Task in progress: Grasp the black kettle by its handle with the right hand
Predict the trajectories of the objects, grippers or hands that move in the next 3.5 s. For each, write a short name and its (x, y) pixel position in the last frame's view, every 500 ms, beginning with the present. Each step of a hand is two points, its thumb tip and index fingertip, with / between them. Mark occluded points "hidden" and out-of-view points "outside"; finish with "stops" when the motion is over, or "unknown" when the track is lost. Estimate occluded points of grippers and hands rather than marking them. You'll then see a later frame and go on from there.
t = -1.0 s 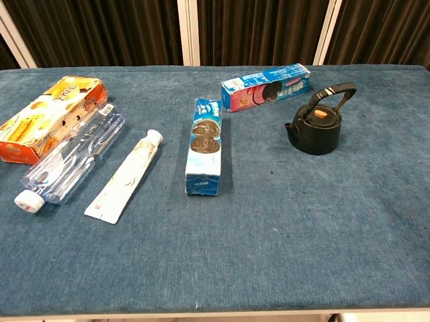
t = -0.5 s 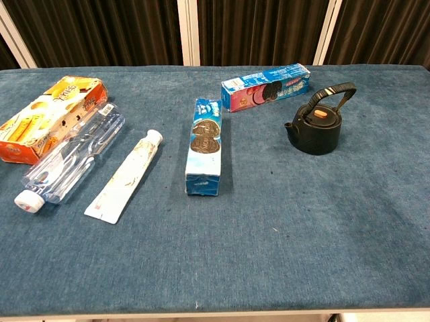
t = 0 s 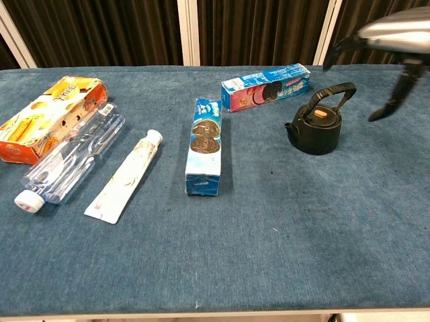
black kettle: (318, 123) (318, 123) (318, 123) (317, 126) (317, 126) (325, 119) (335, 89) (342, 93)
right robot hand: (370, 120)/(325, 69) (347, 123)/(320, 91) (343, 135)/(330, 111) (344, 150)/(343, 126) (336, 145)/(344, 113) (307, 116)/(338, 84) (314, 74)/(359, 44) (322, 64)/(368, 48)

